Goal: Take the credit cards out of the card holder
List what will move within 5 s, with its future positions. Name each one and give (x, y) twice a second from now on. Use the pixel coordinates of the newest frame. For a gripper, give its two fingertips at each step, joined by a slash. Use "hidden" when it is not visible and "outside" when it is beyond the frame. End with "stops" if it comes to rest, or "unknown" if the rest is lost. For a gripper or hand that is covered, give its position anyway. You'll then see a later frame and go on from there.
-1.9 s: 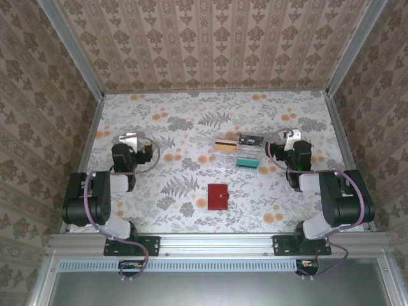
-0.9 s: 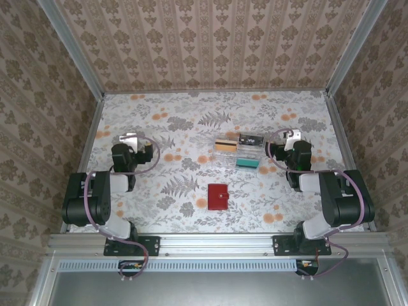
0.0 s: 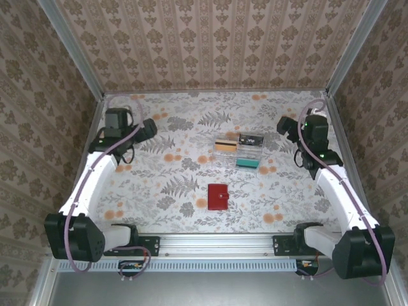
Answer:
red card holder: (218, 196) (218, 196) (218, 196) (218, 196) (217, 197) (217, 197) (215, 194) (211, 193) (210, 193) (204, 193) (197, 193)
robot's left gripper: (129, 135)/(150, 126) (160, 165)/(182, 160) (159, 179)/(180, 173) (158, 182)/(179, 176) (158, 183)/(179, 177) (167, 182)/(181, 177) (187, 180)/(187, 180) (204, 184)/(204, 184) (207, 189)/(207, 189) (184, 170)/(198, 164) (168, 167)/(184, 159)
robot's right gripper: (284, 121)/(306, 130) (238, 164)/(261, 162) (223, 195)/(234, 192) (217, 197)/(225, 194) (217, 196)/(224, 194) (221, 194)/(221, 194) (219, 190)/(219, 190) (215, 189)/(215, 189) (217, 188)/(217, 188) (215, 185)/(215, 185) (202, 177)/(202, 177)

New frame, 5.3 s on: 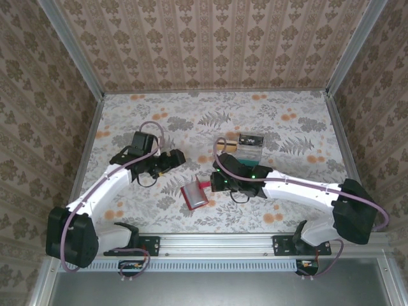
red card holder: (196, 193) (204, 193) stops
robot's left gripper: (168, 169)/(183, 161) (172, 173)/(187, 165) (176, 179)/(192, 173) (181, 182)/(193, 177) (190, 189)/(199, 185) (198, 191)/(207, 187) (204, 189)/(212, 186) (203, 188)/(212, 185) (190, 189)/(200, 186) (191, 193)/(201, 189) (197, 192)/(209, 188)
robot's right gripper: (213, 180)/(213, 180) (230, 188)/(238, 187) (219, 186)/(229, 185) (222, 185)/(222, 185) (225, 189)/(226, 189) (227, 189)/(227, 189) (226, 185)/(232, 185) (225, 189)/(229, 189) (227, 191)/(229, 191) stops

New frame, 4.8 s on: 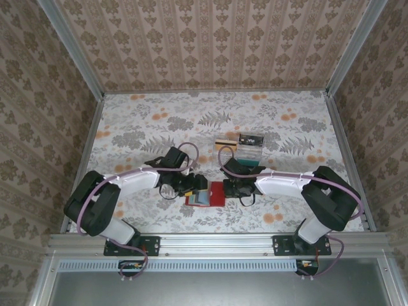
robot's left gripper: (195, 193)/(207, 189) (203, 191)/(213, 188) (216, 188)/(226, 185) (212, 186)/(222, 184) (197, 173)/(207, 169) (182, 188)/(182, 188) (185, 193)/(185, 193) (187, 194)/(187, 194) stops
robot's right gripper: (227, 192)/(229, 192) (226, 190)/(229, 190) (235, 181)/(240, 182) (233, 190)/(237, 190) (215, 190)/(218, 189) (204, 190)/(206, 190) stops

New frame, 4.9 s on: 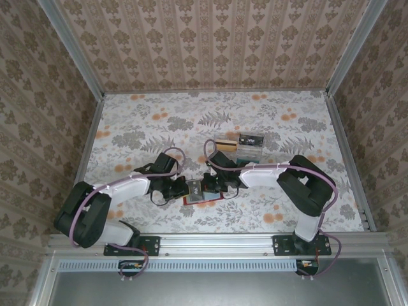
black VIP card: (196, 190) (200, 190) (201, 189) (205, 189) (219, 185) (225, 161) hidden hidden hidden hidden hidden
robot's left gripper: (188, 194)/(188, 194) (188, 194)/(188, 194) (188, 194)/(188, 194) (189, 193)/(189, 193) (189, 193)/(189, 193) (185, 178)/(192, 176) (173, 159)/(191, 152) (171, 158)/(189, 151) stops
robot's right gripper: (202, 189)/(202, 189) (209, 188)/(209, 188) (205, 188)/(208, 188) (208, 188)/(208, 188) (222, 184)/(222, 184) (227, 161)/(227, 161) (237, 150)/(237, 149) (246, 143)/(246, 143) (249, 141)/(249, 141) stops

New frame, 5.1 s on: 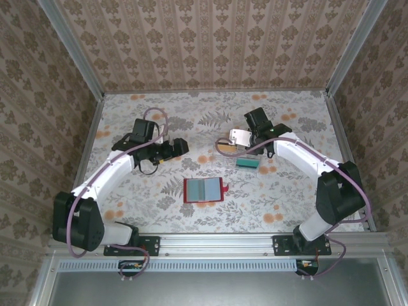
robot's left gripper: (170, 157)/(187, 150) (169, 157)/(187, 150) (169, 158)/(186, 151) (169, 159)/(186, 152) (176, 167)/(187, 162) (186, 180)/(191, 178) (187, 188)/(193, 186) (188, 190)/(194, 188) (191, 189)/(200, 186) (192, 188)/(204, 184) (192, 188)/(208, 182)
robot's right gripper: (250, 144)/(251, 140) (250, 140)/(251, 133) (249, 138)/(252, 129) (249, 136)/(253, 126) (237, 147)/(240, 144) (221, 182)/(226, 181) (220, 188)/(224, 188) stops

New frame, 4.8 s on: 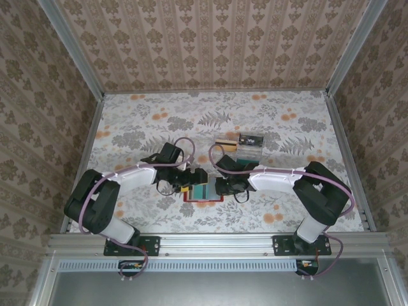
robot's left gripper: (192, 188)/(207, 183) (185, 184)/(200, 178) (188, 186)/(190, 185) (189, 189)/(191, 188) stops
robot's right gripper: (219, 190)/(224, 189) (220, 183)/(228, 182) (206, 182)/(210, 182) (204, 187)/(207, 188) (204, 189)/(207, 189) (209, 188)/(210, 188) (207, 186)/(210, 188) (207, 186)/(209, 187) stops

